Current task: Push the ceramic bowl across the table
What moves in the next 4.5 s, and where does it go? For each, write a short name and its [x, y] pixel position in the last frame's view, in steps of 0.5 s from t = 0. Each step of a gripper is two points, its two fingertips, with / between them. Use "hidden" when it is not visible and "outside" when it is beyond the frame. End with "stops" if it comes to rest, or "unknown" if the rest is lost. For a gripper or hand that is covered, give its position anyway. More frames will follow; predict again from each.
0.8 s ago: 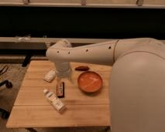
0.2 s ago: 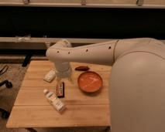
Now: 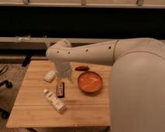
orange ceramic bowl: [90, 82] [90, 82] [90, 82] [90, 82] [90, 82] [90, 82] [90, 82] [87, 81] [80, 79] [75, 78]
robot's right gripper: [58, 85]/[74, 83] [58, 85]/[74, 83] [58, 85]/[74, 83] [58, 85]/[74, 83] [70, 81]/[85, 81] [79, 78]/[92, 79] [82, 79]/[94, 80] [77, 79]/[89, 80] [68, 78]/[80, 78] [63, 79]/[75, 79]

